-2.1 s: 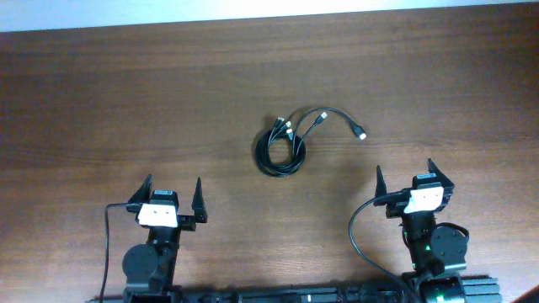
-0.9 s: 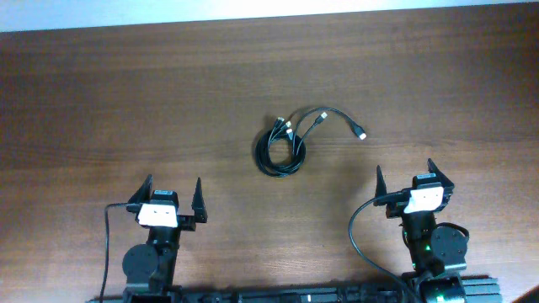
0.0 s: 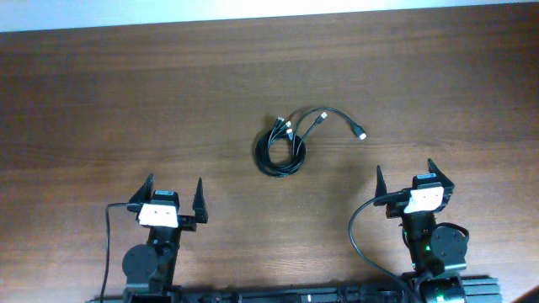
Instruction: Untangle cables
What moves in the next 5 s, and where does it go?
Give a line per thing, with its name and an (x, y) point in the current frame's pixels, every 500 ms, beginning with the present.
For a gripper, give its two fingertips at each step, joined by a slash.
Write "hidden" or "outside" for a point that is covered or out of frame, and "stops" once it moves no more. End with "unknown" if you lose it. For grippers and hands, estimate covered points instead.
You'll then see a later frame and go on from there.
black cable bundle: (291, 146) (291, 146) (291, 146) (291, 146) (291, 146) (291, 146) (291, 146) (291, 146) (293, 155) (311, 154) (322, 156)
robot's left gripper: (154, 175)/(199, 179) (157, 179)/(201, 183) (161, 168)/(203, 171) (168, 154)/(208, 156) (188, 133)/(225, 136) (210, 117)/(247, 124) (240, 136)/(258, 141) (254, 146)/(269, 151) (264, 153)/(264, 153) (293, 141)/(293, 141) (308, 137)/(308, 137)
robot's right gripper: (380, 167)/(426, 160) (381, 168)/(427, 161) (376, 166)/(420, 158) (372, 151)/(414, 143) (356, 156)/(394, 148) (354, 151)/(392, 145) (354, 151)/(392, 145) (354, 151)/(392, 145) (353, 151)/(392, 146) (335, 158)/(368, 156) (329, 157)/(358, 156)

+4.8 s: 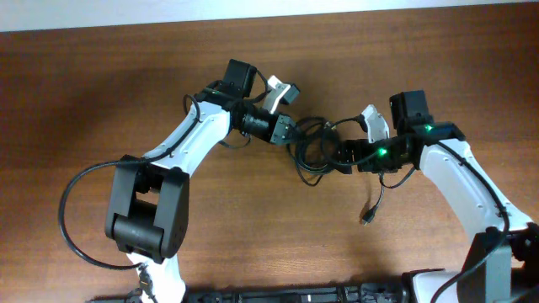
robot's left gripper: (305, 137)/(305, 137) (309, 137)/(309, 137) (309, 137)/(309, 137) (309, 137)/(309, 137) (309, 137)/(309, 137) (306, 136)/(306, 136) (299, 139)/(299, 139) (294, 140)/(294, 140) (290, 139)/(290, 139) (304, 129)/(304, 129) (294, 134)/(294, 134)
robot's right gripper: (329, 162)/(359, 162) (328, 155)/(358, 154) (328, 154)/(358, 153) (328, 154)/(358, 153) (333, 128)/(365, 125) (329, 145)/(355, 144) (329, 146)/(335, 145) (340, 152)/(341, 152) (321, 152)/(338, 152) (324, 150)/(333, 150) (328, 157)/(329, 157)

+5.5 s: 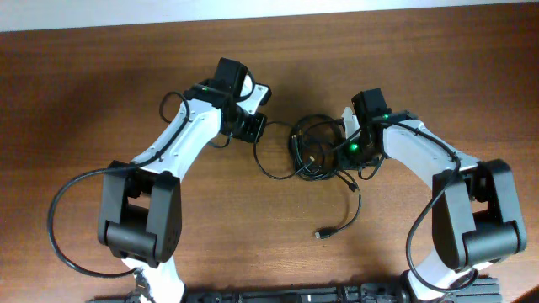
black cable bundle: (313, 157) (316, 157) (317, 157) (314, 148) (310, 136) (305, 122) (297, 119) (294, 123) (298, 130) (304, 136) (304, 142)
robot's left gripper: (261, 133)/(261, 134) (256, 133)/(259, 134) (259, 134)/(259, 134) (228, 135)/(228, 135) (252, 125)/(252, 125) (272, 121)/(272, 121) (282, 123)/(295, 129) (291, 129)/(291, 129) (269, 129)/(269, 129) (231, 121)/(231, 121) (224, 118)/(224, 118)
robot's right gripper: (337, 164)/(338, 164) (337, 164)/(338, 164) (337, 164)/(338, 164) (336, 161)/(336, 161) (324, 116)/(325, 116) (321, 108)/(322, 108) (310, 98)/(311, 98) (308, 99)/(308, 99) (368, 126)/(369, 126) (413, 141)/(414, 141) (391, 135)/(418, 142)

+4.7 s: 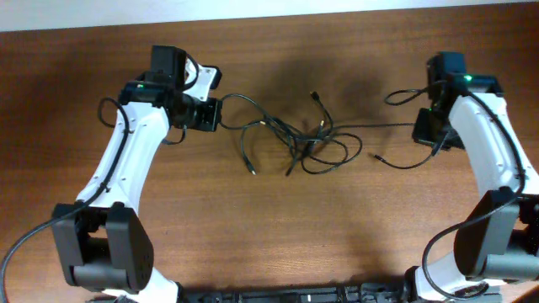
robot's left gripper: (220, 118)/(220, 118) (233, 119)/(233, 119) (244, 122)/(244, 122) (243, 122)/(243, 122) (243, 122)/(243, 122) (209, 121)/(209, 121) (167, 121)/(167, 121) (165, 122)/(185, 115) (217, 121)/(240, 123) (245, 133)/(254, 135) (248, 137)/(248, 137)
robot's right gripper: (437, 145)/(438, 145) (362, 138)/(387, 143) (323, 171)/(346, 173) (333, 173)/(353, 178) (342, 174)/(348, 175) (374, 173)/(374, 173) (423, 127)/(423, 127) (418, 136)/(418, 136) (396, 138)/(396, 138) stops

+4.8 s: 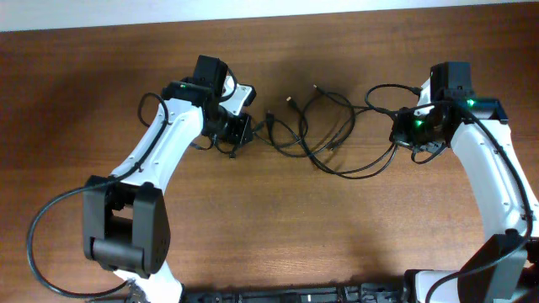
black cable bundle: (305, 136) (298, 134) (291, 132) (283, 131) (288, 136) stops
robot's left gripper: (245, 137)/(252, 138) (236, 106)/(236, 106) (214, 95)/(214, 95) (174, 91)/(174, 91) (240, 105)/(263, 107) (246, 116)/(268, 119) (228, 118)/(245, 122) (190, 122)/(208, 123) (152, 134)/(170, 128) (150, 155)/(168, 148) (140, 165)/(162, 155)
robot's right gripper: (396, 138)/(396, 138) (397, 139)/(397, 139) (398, 141)/(398, 141) (382, 137)/(382, 137) (355, 139)/(369, 137) (354, 142)/(369, 141) (324, 144)/(339, 142) (305, 165)/(326, 157) (288, 140)/(312, 133) (264, 120)/(288, 112) (234, 137)/(252, 125)

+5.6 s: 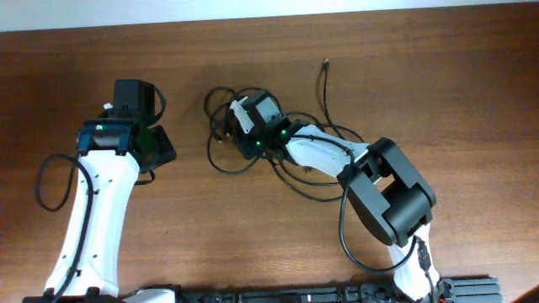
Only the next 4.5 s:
black cable bundle: (291, 139) (291, 139) (291, 139) (291, 139) (291, 139) (290, 139) (287, 140) (289, 141) (305, 131) (306, 137)
robot's right gripper: (235, 140)/(240, 136) (238, 142)/(241, 140) (237, 138)/(238, 138) (237, 137)/(237, 137) (230, 139)/(241, 132) (231, 134)/(242, 127) (232, 134)/(232, 134) (243, 133)/(243, 133) (297, 66)/(297, 66) (301, 84)/(302, 83)

